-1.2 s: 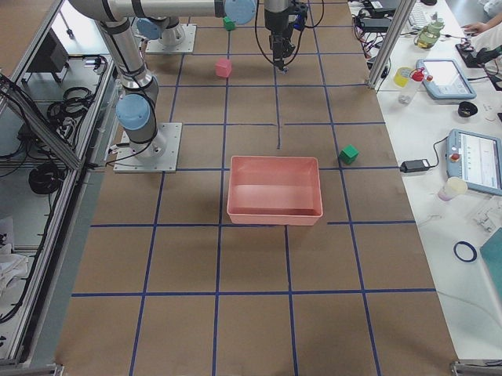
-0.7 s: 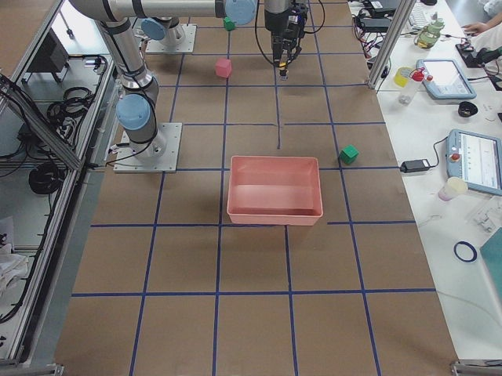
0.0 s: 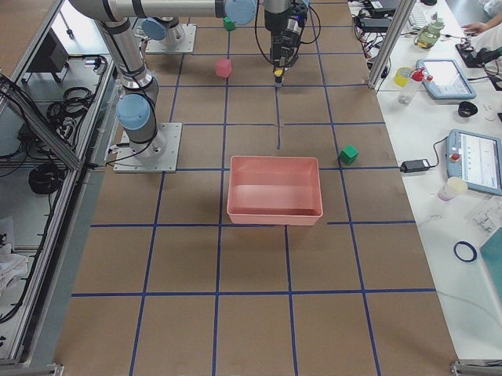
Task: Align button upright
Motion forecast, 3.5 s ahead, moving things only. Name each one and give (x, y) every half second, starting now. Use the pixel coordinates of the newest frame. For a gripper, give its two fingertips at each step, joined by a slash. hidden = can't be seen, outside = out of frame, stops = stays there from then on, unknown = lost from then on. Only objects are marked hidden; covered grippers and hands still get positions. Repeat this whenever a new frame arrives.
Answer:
robot's left gripper: (274, 73)/(282, 75) (272, 72)/(282, 76) (274, 55)/(289, 61) (270, 21)/(278, 31) outside/(267, 1) outside outside outside

